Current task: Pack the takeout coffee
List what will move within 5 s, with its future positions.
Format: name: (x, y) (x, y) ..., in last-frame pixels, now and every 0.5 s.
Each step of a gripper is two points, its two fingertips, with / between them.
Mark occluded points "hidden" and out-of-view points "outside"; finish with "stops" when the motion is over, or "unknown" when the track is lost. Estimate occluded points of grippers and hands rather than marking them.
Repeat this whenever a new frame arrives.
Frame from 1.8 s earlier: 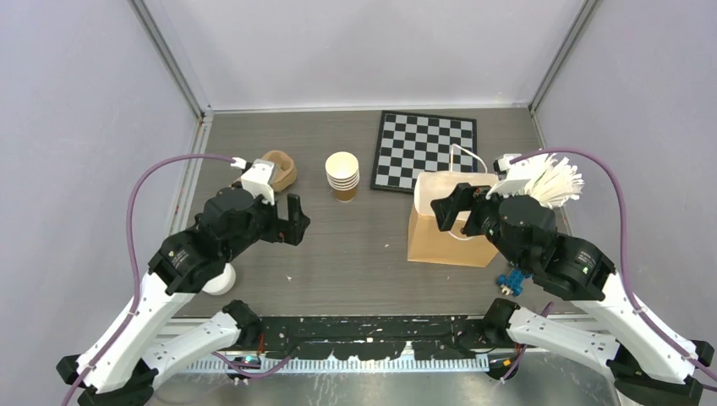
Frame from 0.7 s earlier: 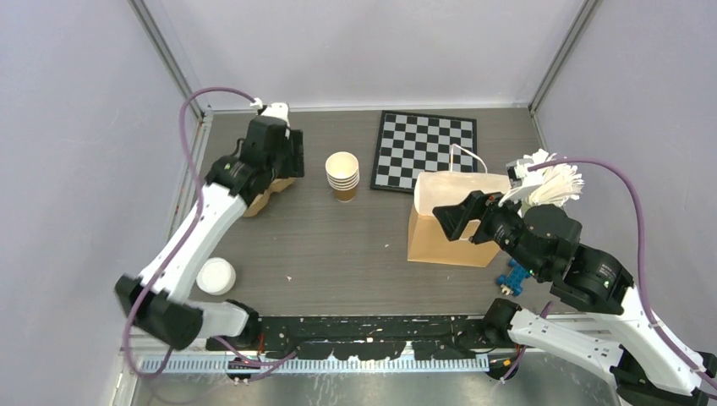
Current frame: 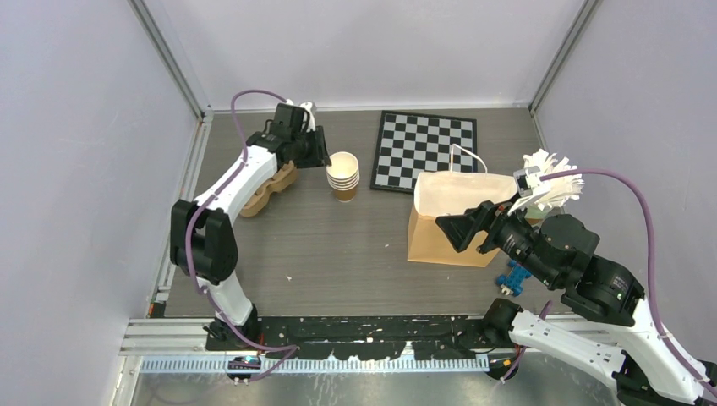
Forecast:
brown paper cup: (342, 172) (341, 172) (345, 158) (342, 150) (335, 162) (338, 235) (345, 260) stops
robot's left gripper: (319, 164)/(330, 162) (325, 163)/(326, 163) (330, 150)/(331, 150) (329, 147)/(329, 147) (317, 139)/(318, 139) (326, 232)/(327, 232) (328, 248)/(331, 248) (295, 228)/(327, 227) (217, 238)/(244, 217) (195, 266)/(202, 243) (203, 264)/(204, 248)
robot's right gripper: (436, 217)/(463, 209) (436, 219)/(464, 212) (434, 221)/(461, 215) (433, 220)/(461, 214) (433, 220)/(461, 214) (437, 220)/(465, 214) (438, 221)/(466, 214) (440, 222)/(468, 215) (439, 224)/(466, 216) (428, 229)/(455, 221) (427, 227)/(453, 220)

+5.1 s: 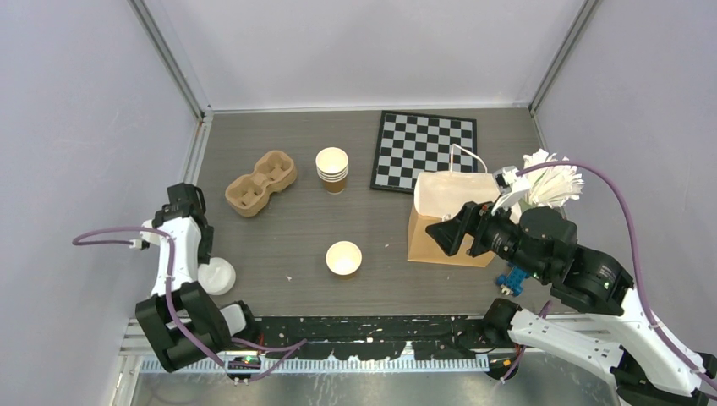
white cup lid: (216, 275) (216, 275) (216, 275) (216, 275) (215, 274) (212, 273) (204, 255) (243, 218) (284, 199) (308, 205) (313, 213)
robot's left gripper: (203, 263)/(205, 248) (205, 261)/(206, 250) (206, 262)/(207, 253) (207, 263)/(208, 257) (207, 259)/(207, 259) (207, 258)/(207, 257) (203, 244)/(203, 244) (236, 201)/(236, 200) (288, 180)/(288, 180) (301, 204)/(301, 204) (305, 210)/(305, 210)
robot's right gripper: (426, 227)/(452, 220) (423, 225)/(449, 219) (423, 225)/(449, 219) (424, 225)/(450, 219) (424, 225)/(450, 219) (423, 225)/(449, 219) (422, 225)/(448, 219) (407, 205)/(431, 193) (357, 215)/(372, 187) (335, 232)/(341, 190) (319, 233)/(329, 190)

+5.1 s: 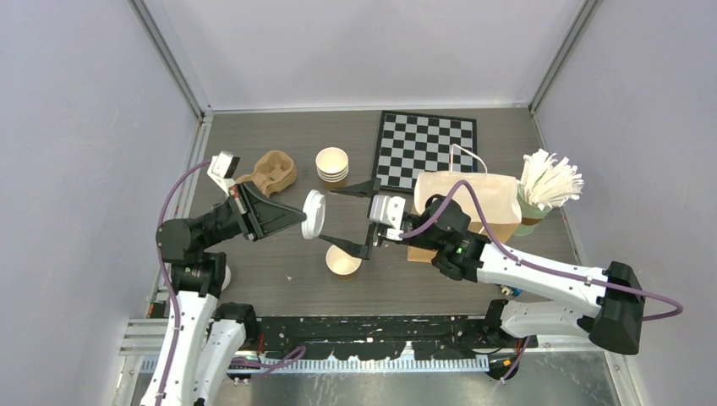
white cup lid: (314, 214) (313, 214) (314, 215) (315, 214) (323, 220) (352, 211) (351, 242) (347, 252) (345, 257) stops
robot's left gripper: (305, 210)/(305, 210) (307, 211)/(307, 211) (307, 212)/(307, 212) (308, 212)/(308, 212) (308, 208)/(307, 206) (283, 225)/(302, 213) (281, 245)/(300, 229) (289, 249)/(299, 231) stops
robot's right gripper: (320, 233)/(330, 189) (316, 235)/(326, 192) (315, 235)/(324, 193) (314, 234)/(323, 193) (322, 237)/(332, 200) (348, 218)/(372, 197) (341, 246)/(368, 232) (334, 254)/(360, 240) (333, 260)/(359, 245) stops

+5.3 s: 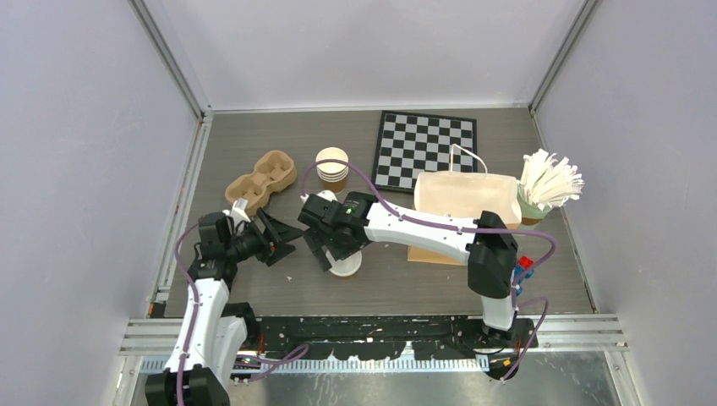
robot's left gripper: (294, 247)/(302, 231) (297, 247)/(305, 233) (310, 251)/(319, 241) (315, 252)/(324, 244) (319, 255)/(327, 248) (321, 257)/(329, 250) (319, 258)/(329, 250) (319, 259)/(328, 252) stops
robot's right gripper: (330, 265)/(358, 247) (332, 260)/(360, 243) (348, 239)/(363, 233) (345, 241)/(355, 237) (348, 241)/(356, 237) (348, 243)/(357, 239) (346, 247)/(357, 242) (347, 252)/(358, 247) (339, 254)/(347, 250) stops

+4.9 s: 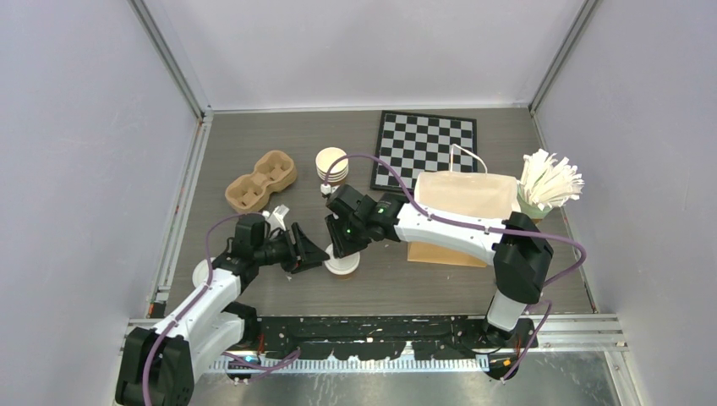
robot's right gripper: (337, 255)/(343, 253) (335, 256)/(341, 253) (334, 256)/(341, 253) (338, 257)/(344, 254) (337, 257)/(344, 253) (337, 257)/(345, 253) (335, 259)/(346, 253) (347, 284)/(353, 262) (349, 289)/(345, 265) (343, 285)/(339, 265) (339, 284)/(337, 268)

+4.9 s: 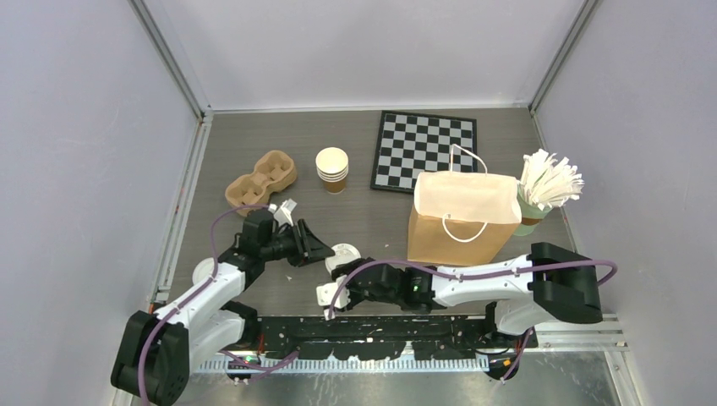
robot's left gripper: (328, 256)/(333, 252) (328, 256)/(334, 253) (329, 258)/(334, 255) (327, 258)/(334, 254) (324, 252)/(336, 246) (279, 242)/(307, 236) (275, 236)/(305, 228) (259, 216)/(292, 206) (238, 180)/(258, 166) (252, 187)/(273, 182) (249, 171)/(270, 170)
robot's right gripper: (340, 284)/(337, 268) (338, 285)/(338, 271) (341, 290)/(343, 274) (352, 292)/(361, 265) (346, 266)/(374, 243) (357, 245)/(388, 232) (350, 233)/(380, 220) (360, 201)/(391, 190) (344, 212)/(371, 204) (360, 209)/(386, 201) (367, 213)/(394, 204)

